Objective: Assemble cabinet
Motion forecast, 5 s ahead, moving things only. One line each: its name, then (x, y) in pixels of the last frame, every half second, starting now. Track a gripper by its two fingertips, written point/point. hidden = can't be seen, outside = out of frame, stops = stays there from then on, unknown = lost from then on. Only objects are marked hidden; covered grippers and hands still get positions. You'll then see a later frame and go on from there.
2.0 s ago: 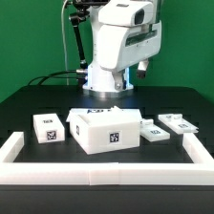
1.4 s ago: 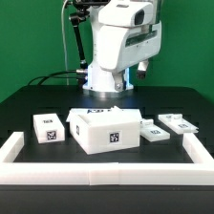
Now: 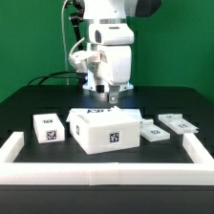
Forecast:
white cabinet body: (104, 130) (104, 130) (104, 130) (104, 130) (104, 130) (103, 130) (101, 130) (104, 136) (121, 144) (136, 147) (149, 148)
gripper: (110, 102)/(98, 94) (106, 103)/(93, 95) (109, 112)/(97, 102) (108, 121)/(96, 109) (106, 123)/(98, 114) (102, 119)/(100, 117) (101, 118)/(101, 118) (105, 123)/(105, 122) (124, 130)/(124, 130) (144, 136)/(143, 136) (154, 138)/(154, 138)

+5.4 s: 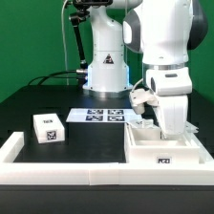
gripper: (165, 140)/(164, 139) (169, 139)/(169, 138) (170, 145)/(165, 134) (170, 124)/(163, 113) (172, 117)/(164, 106) (169, 121)/(160, 111) (186, 119)/(172, 113) (187, 120)/(174, 113) (183, 123)/(171, 115) (182, 122)/(173, 117) (177, 120)/(176, 119)

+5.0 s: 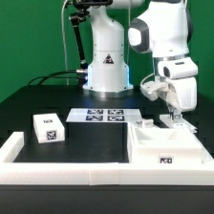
white cabinet door with handle: (178, 123) (175, 119) (164, 113) (167, 113) (165, 115) (164, 117) (165, 119) (165, 117) stops
gripper: (177, 120)/(176, 119) (175, 114)/(174, 113) (161, 107)/(160, 107) (166, 109)/(166, 108) (165, 110)/(165, 110) (162, 111)/(162, 111) (164, 115)/(163, 114) (164, 113)/(164, 112) stops

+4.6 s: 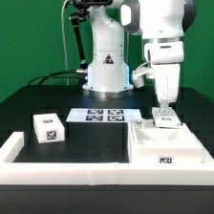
white cabinet door with handle: (166, 117) (166, 117) (165, 118) (165, 122) (167, 125) (167, 125) (167, 125) (168, 127) (171, 130) (178, 137) (179, 137)
gripper: (165, 113)/(164, 112) (164, 113)/(164, 112) (164, 113)/(164, 112) (163, 117)/(163, 116) (165, 120)/(164, 119) (165, 120)/(164, 119) (165, 120)/(164, 119) (165, 121)/(165, 120) (168, 125)/(167, 124) (175, 133)/(174, 131) (175, 133)/(174, 132)

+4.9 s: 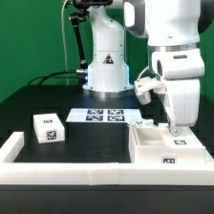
white cabinet door with handle: (149, 129) (149, 129) (149, 129) (149, 129) (149, 129) (149, 129) (149, 129) (149, 129) (149, 129) (149, 129) (145, 123)
gripper: (175, 133)/(174, 132) (174, 133)/(172, 129) (166, 108)/(162, 101) (162, 111)/(157, 104) (164, 112)/(151, 106) (166, 113)/(150, 107) (162, 122)/(145, 114) (158, 128)/(142, 119) (153, 128)/(145, 123) (150, 126)/(148, 126) (148, 121)/(147, 120)

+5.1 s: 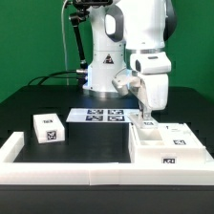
white cabinet door with handle: (144, 121) (141, 116) (140, 116) (139, 118) (140, 117) (140, 117) (143, 117) (144, 117) (142, 118) (144, 118) (144, 121)
gripper: (147, 119)/(146, 118) (141, 110)/(140, 109) (140, 111)/(140, 110) (142, 115)/(141, 114) (141, 113)/(141, 112) (142, 113)/(141, 112) (144, 113)/(144, 112) (147, 113)/(146, 112) (144, 114)/(144, 114) (146, 114)/(145, 113) (146, 117)/(145, 116)

